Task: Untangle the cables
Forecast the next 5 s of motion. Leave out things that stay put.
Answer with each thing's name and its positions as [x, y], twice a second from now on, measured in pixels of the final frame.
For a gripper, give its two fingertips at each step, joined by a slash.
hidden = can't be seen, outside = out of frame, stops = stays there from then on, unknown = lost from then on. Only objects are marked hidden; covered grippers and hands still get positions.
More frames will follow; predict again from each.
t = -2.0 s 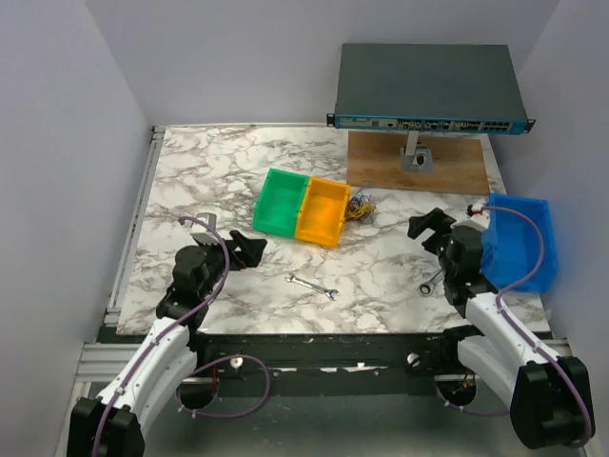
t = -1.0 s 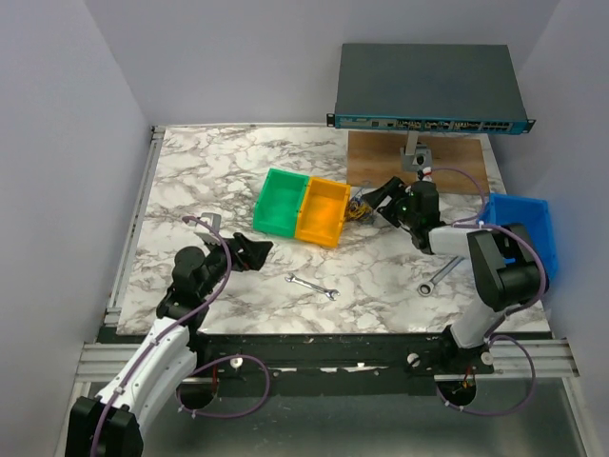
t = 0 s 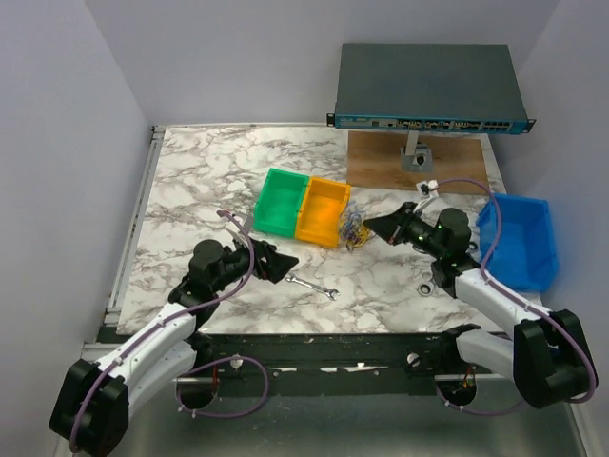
tangled cable bundle: [355, 230] [325, 259] [320, 260] [317, 250] [309, 251] [306, 257] [306, 262] [310, 273] [310, 273] [311, 266] [315, 266]
thin blue cable: [352, 228] [320, 256] [314, 257] [281, 248] [257, 251] [275, 255] [286, 253] [300, 265] [301, 265] [303, 258] [309, 255]
thin blue cable: [353, 228] [322, 257] [315, 258] [291, 250] [268, 254] [281, 256] [291, 256] [304, 269] [305, 267] [307, 260] [311, 258]
thin yellow cable: [357, 234] [331, 264] [325, 263] [351, 246] [376, 247] [330, 261] [326, 264] [322, 270] [319, 275] stops
robot's left gripper: [277, 247]/[298, 259] [296, 252]/[314, 268] [313, 261]/[313, 261] [267, 242]/[267, 242] [234, 244]/[235, 244] [267, 249]/[267, 249] [282, 249]/[282, 250] [299, 265]/[299, 265] [303, 269]/[303, 269] [281, 247]/[296, 259] [280, 247]/[297, 257]
robot's right gripper: [364, 222]/[364, 222] [336, 250]/[336, 249] [326, 251]/[326, 251] [382, 227]/[383, 227] [423, 236]/[423, 237] [363, 243]/[387, 239] [335, 265]/[354, 251] [329, 278]/[340, 257] [306, 294]/[311, 277] [320, 272]/[320, 272] [320, 273]/[320, 272]

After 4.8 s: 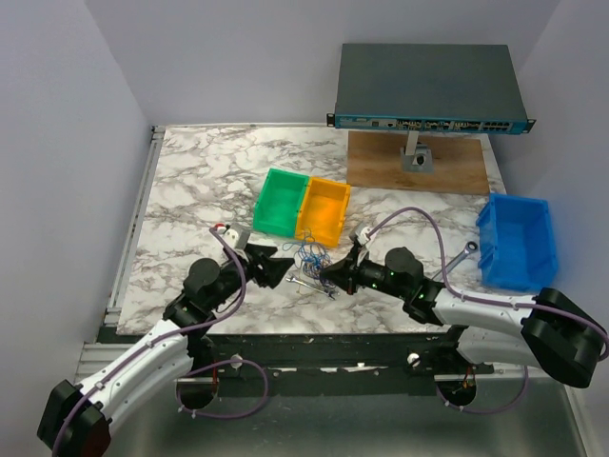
tangled cable bundle: [315, 266] [315, 268] [312, 270] [351, 241] [423, 244] [409, 243] [397, 245] [395, 251] [403, 256] stops
thin blue cable: [308, 254] [310, 257] [307, 260] [271, 240] [229, 248] [236, 232] [233, 215] [206, 201] [193, 205] [245, 208] [270, 203]
thin blue cable: [311, 257] [312, 260] [311, 264] [333, 233] [406, 238] [395, 227] [384, 229] [373, 249] [368, 263] [376, 261] [376, 261]
thin yellow cable: [321, 275] [321, 276] [321, 275] [350, 245] [414, 255] [407, 248] [403, 248] [404, 258] [410, 264] stops
robot's left gripper: [278, 248]/[293, 258] [288, 249]/[302, 262] [303, 254]/[305, 255] [252, 235]/[252, 235] [208, 248]/[208, 247] [225, 242]/[225, 241] [223, 199]/[224, 199] [187, 186]/[187, 186] [148, 204]/[148, 203] [237, 204]/[237, 204] [264, 175]/[264, 175]
robot's right gripper: [320, 272]/[320, 272] [319, 277]/[319, 277] [318, 281]/[318, 281] [371, 236]/[372, 236] [441, 248]/[441, 248] [415, 238]/[436, 251] [367, 241]/[397, 244] [394, 236]/[411, 244] [427, 242]/[431, 246] [424, 242]/[428, 246] [421, 238]/[425, 242]

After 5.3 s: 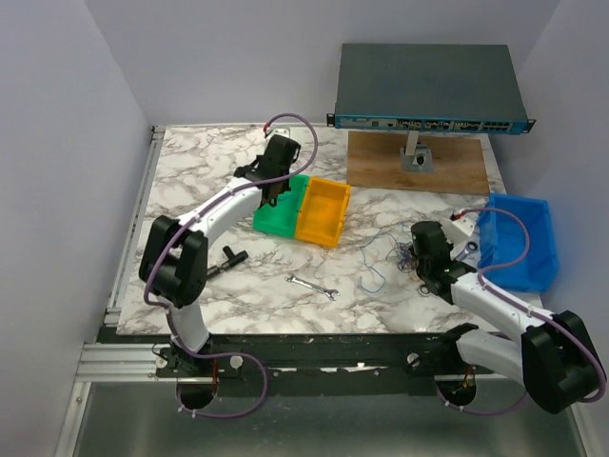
tangled cable bundle: [405, 256] [401, 255] [395, 255] [388, 243] [384, 224] [386, 212] [389, 205] [398, 209] [406, 229] [401, 251] [396, 254]
thin blue cable: [376, 261] [373, 263] [369, 264] [366, 261] [366, 256] [359, 234] [360, 229] [355, 229] [313, 227] [250, 218] [258, 209]
thin yellow cable: [411, 266] [408, 266] [406, 265] [401, 255] [393, 228] [384, 201] [385, 191] [392, 194] [419, 246] [409, 261] [407, 263]
robot's left gripper: [275, 182]/[275, 182] [270, 189]/[288, 191] [282, 208]/[305, 212] [314, 227]/[332, 239] [317, 227]/[334, 241] [337, 224]/[352, 239] [354, 217]/[368, 231] [370, 215]/[370, 215] [302, 196]/[302, 196] [232, 192]/[232, 192] [254, 174]/[254, 174]
robot's right gripper: [420, 237]/[425, 241] [414, 237]/[415, 238] [405, 235]/[406, 236] [397, 217]/[398, 217] [391, 194]/[392, 194] [393, 177]/[394, 178] [397, 169]/[398, 169] [408, 167]/[409, 168] [426, 217]/[427, 218] [435, 230]/[453, 249] [389, 233]/[417, 242]

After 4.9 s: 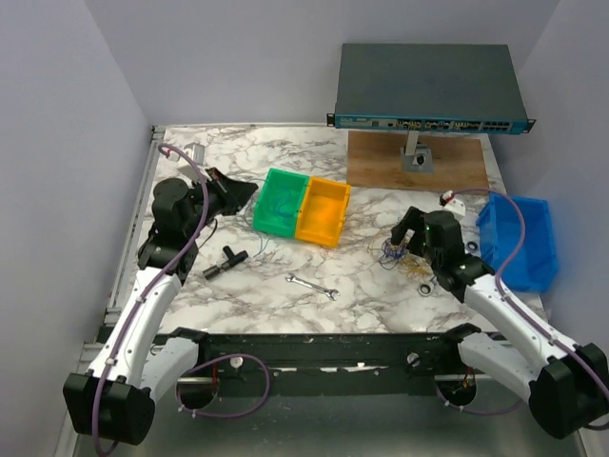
tangled cable bundle: [396, 254] [396, 254] [396, 254] [396, 254] [396, 254] [396, 254] [396, 254] [395, 254] [394, 254] [385, 249] [384, 247]
thin blue cable: [280, 206] [280, 206] [280, 206] [280, 206] [280, 206] [280, 206] [280, 206] hidden hidden hidden [247, 188]
thin blue cable: [255, 215] [268, 190] [270, 182] [277, 188] [281, 198] [281, 201] [280, 204] hidden hidden hidden [248, 186]
thin yellow cable: [407, 263] [407, 263] [407, 263] [407, 263] [407, 263] [407, 263] [407, 263] [407, 263] [407, 263] [398, 259] [396, 257]
green plastic bin: [282, 203] [282, 203] [282, 203] [282, 203] [282, 203] [282, 203] [282, 203] [280, 202] [274, 200] [250, 179] [250, 179]
orange plastic bin: [323, 211] [323, 211] [323, 211] [323, 211] [323, 211] [323, 211] [323, 211] [321, 212] [314, 214] [280, 207] [280, 206]
robot's left gripper: [255, 183]/[255, 183] [260, 147]/[260, 147] [264, 154]/[264, 153] [274, 146]/[274, 145] [278, 176]/[278, 176] [285, 200]/[285, 200] [273, 193]/[290, 189] [285, 191]/[305, 190] [304, 204]/[322, 203] [300, 207]/[319, 206] [311, 212]/[330, 217]
robot's right gripper: [395, 229]/[423, 240] [383, 233]/[411, 242] [390, 233]/[416, 244] [391, 229]/[417, 240] [392, 229]/[418, 240] [392, 229]/[418, 240] [392, 230]/[418, 241] [386, 234]/[409, 242] [384, 235]/[406, 242] [376, 234]/[391, 237] [387, 236]/[387, 236]

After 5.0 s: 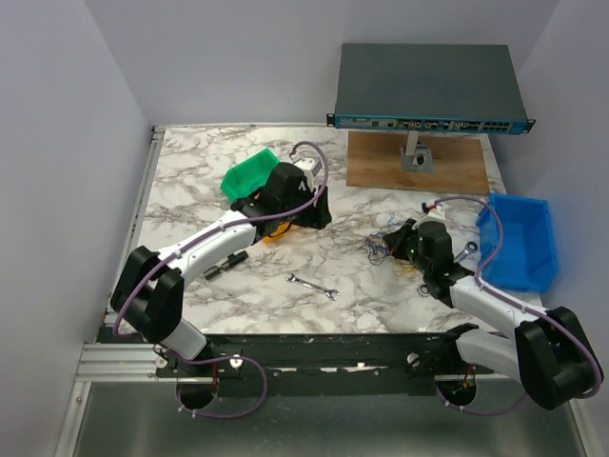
tangled cable bundle: [384, 247] [384, 247] [384, 247] [384, 247] [381, 248] [378, 248] [377, 246] [376, 244] [366, 245] [350, 244] [386, 242]
thin yellow cable: [396, 257] [396, 257] [396, 257] [395, 256] [389, 253] [383, 250] [342, 224] [290, 193] [275, 181] [265, 178] [233, 195]
robot's left gripper: [310, 213]/[329, 217] [275, 221]/[297, 224] [298, 195]/[298, 195] [299, 199]/[310, 201] [334, 213]/[349, 220] [354, 232]/[354, 233] [340, 216]/[340, 217] [261, 180]/[261, 180] [267, 177]/[267, 177] [260, 173]/[260, 173] [204, 180]/[204, 180]
robot's right gripper: [387, 236]/[387, 236] [387, 236]/[387, 236] [387, 236]/[388, 236] [386, 235]/[386, 235] [379, 234]/[379, 235] [375, 235]/[383, 236] [378, 236]/[394, 241] [410, 234]/[424, 245] [373, 236]/[397, 240] [350, 240]/[376, 240] [414, 238]/[425, 245]

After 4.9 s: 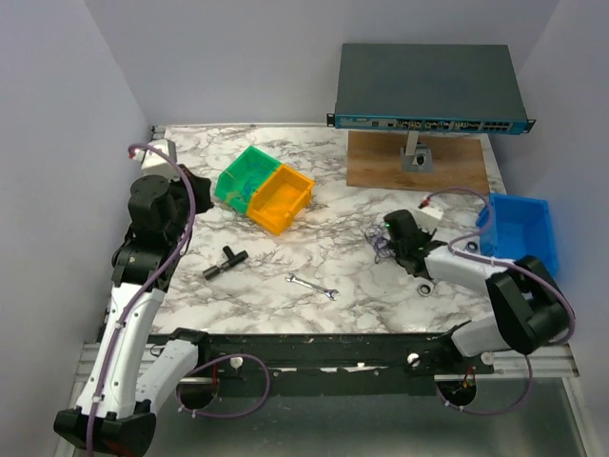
tangled cable bundle: [383, 242] [397, 241] stops
thin yellow cable: [231, 198] [240, 183] [245, 148] [251, 157] [265, 181] [280, 197] [283, 197] [281, 196] [277, 198] stops
robot's left gripper: [209, 179]/[209, 179] [225, 181]/[225, 181] [224, 134]/[224, 134] [232, 132]/[232, 131] [261, 170]/[262, 170] [286, 189]/[287, 189] [300, 184]/[300, 184] [300, 178]/[300, 178] [269, 170]/[270, 170] [281, 195]/[282, 195] [270, 187]/[282, 184]
robot's right gripper: [399, 237]/[413, 244] [413, 239]/[421, 244] [408, 237]/[415, 241] stops

